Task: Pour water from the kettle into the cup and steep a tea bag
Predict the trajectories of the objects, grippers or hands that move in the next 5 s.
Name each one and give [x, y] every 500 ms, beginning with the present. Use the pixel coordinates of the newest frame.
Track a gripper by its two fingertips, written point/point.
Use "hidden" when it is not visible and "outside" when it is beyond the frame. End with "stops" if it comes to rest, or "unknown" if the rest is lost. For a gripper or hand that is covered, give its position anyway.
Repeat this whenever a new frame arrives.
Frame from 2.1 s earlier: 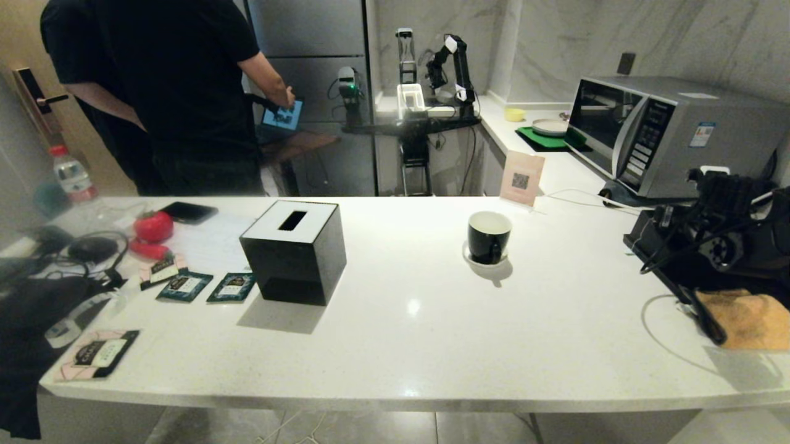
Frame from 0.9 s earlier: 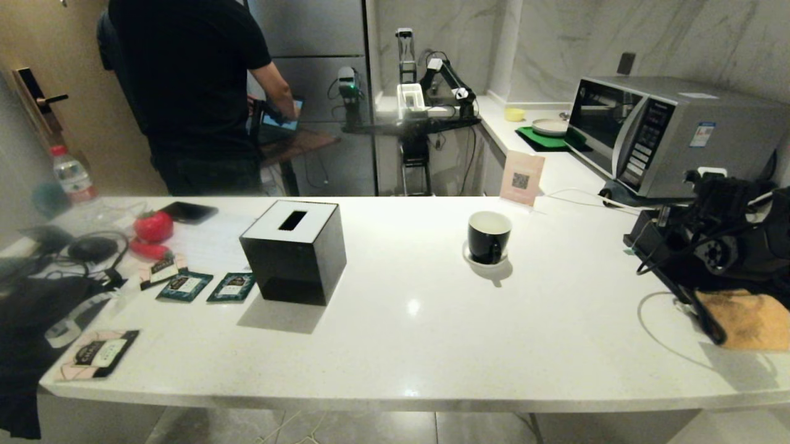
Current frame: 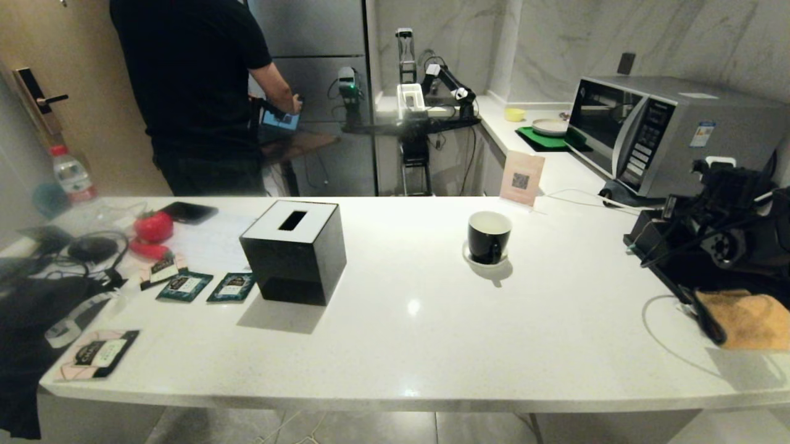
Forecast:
robot's right gripper: [687, 202]/[689, 202] [694, 192]/[695, 193] [703, 182]/[705, 182] [723, 186]/[724, 187] [734, 200]/[735, 200] [712, 204]/[739, 206] [691, 207]/[739, 209] [678, 213]/[732, 214] [671, 221]/[728, 222] [667, 225]/[723, 226] [666, 224]/[722, 225]

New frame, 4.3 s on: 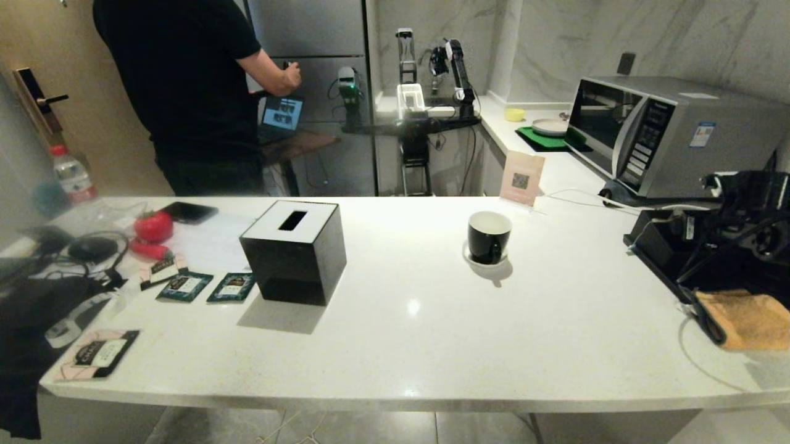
robot's right gripper: [667, 226]/[724, 227] [666, 224]/[722, 225] [666, 222]/[722, 223] [665, 221]/[722, 222] [664, 221]/[720, 222] [678, 222]/[705, 223] [691, 222]/[692, 222] [695, 215]/[696, 215] [702, 204]/[703, 204] [706, 198]/[708, 198] [709, 196]/[711, 196]

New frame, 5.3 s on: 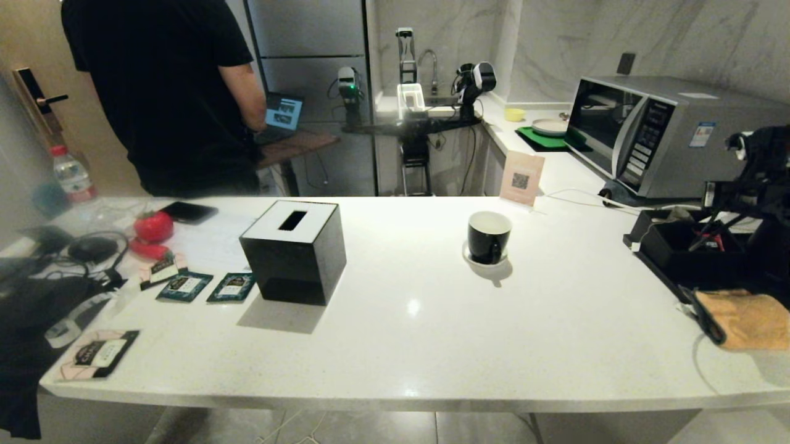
robot's right gripper: [720, 197]/[722, 197] [716, 199]/[717, 199] [715, 201]/[717, 201] [690, 200]/[720, 204] [672, 204]/[723, 209] [668, 206]/[725, 211] [663, 201]/[721, 207] [657, 201]/[714, 209] [651, 207]/[706, 215] [649, 208]/[703, 217] [647, 211]/[701, 221]

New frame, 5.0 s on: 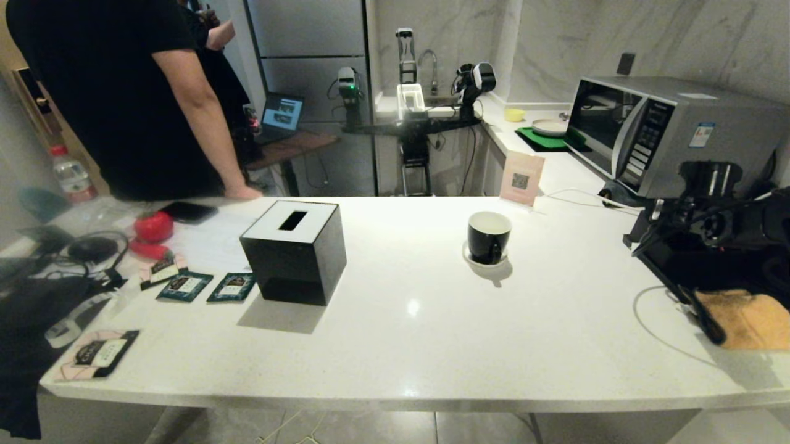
tea bag: hidden hidden hidden hidden hidden hidden hidden hidden [655, 241] [661, 233] [652, 222]
robot's right gripper: [647, 211]/[701, 221] [646, 213]/[700, 223] [646, 214]/[700, 224] [654, 216]/[690, 222] [670, 217]/[674, 218] [666, 212]/[667, 212] [664, 199]/[665, 199] [672, 190]/[674, 190] [687, 179]/[688, 179] [692, 163]/[694, 164] [677, 148]/[679, 148]

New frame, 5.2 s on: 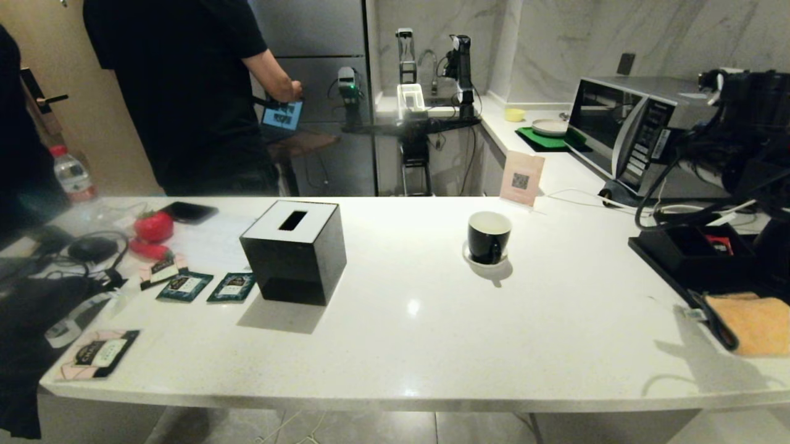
tea bag: [646, 217] [609, 212] [573, 207] [537, 207] [532, 217] [522, 227] [485, 231] [485, 231] [499, 236] stops
robot's right gripper: [668, 143]/[669, 143] [638, 133]/[639, 133] [602, 126]/[603, 126] [565, 124]/[566, 124] [543, 127]/[544, 128] [526, 135]/[527, 135] [502, 136]/[504, 136] [501, 134]/[503, 134] [500, 135]/[502, 135] [502, 132]/[503, 132] [501, 129]/[502, 129]

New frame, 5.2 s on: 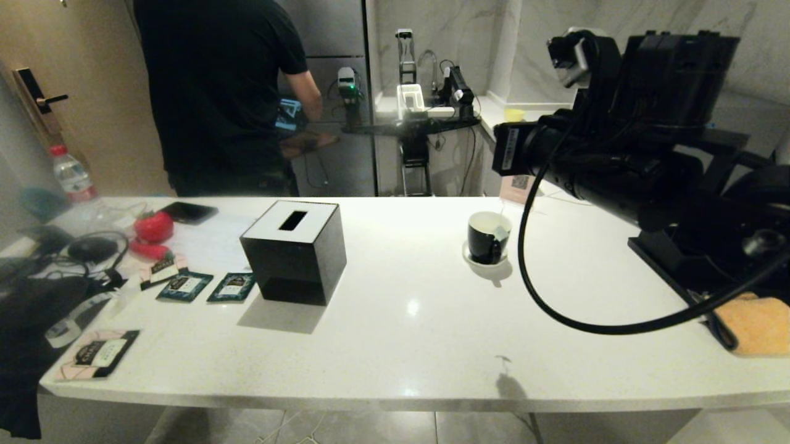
tea bag: [500, 232] [495, 234] [492, 236] [489, 236] [479, 222] [472, 207] [473, 201] [475, 195] [474, 196] [474, 204] [471, 205]
robot's left gripper: outside outside outside outside [89, 407]/[90, 408] [166, 302]/[168, 303] [275, 214]/[276, 215] [359, 197]/[360, 198] [405, 202]/[406, 202] [410, 211]/[431, 223] [417, 205]/[460, 229]
robot's right gripper: [499, 130]/[501, 130] [494, 133]/[495, 133] [490, 137]/[492, 137] [489, 138]/[490, 138] [487, 117]/[489, 117] [482, 99]/[483, 99] [480, 87]/[482, 87] [483, 75]/[485, 75] [476, 76]/[477, 76] [476, 85]/[478, 85] [476, 85]/[478, 85]

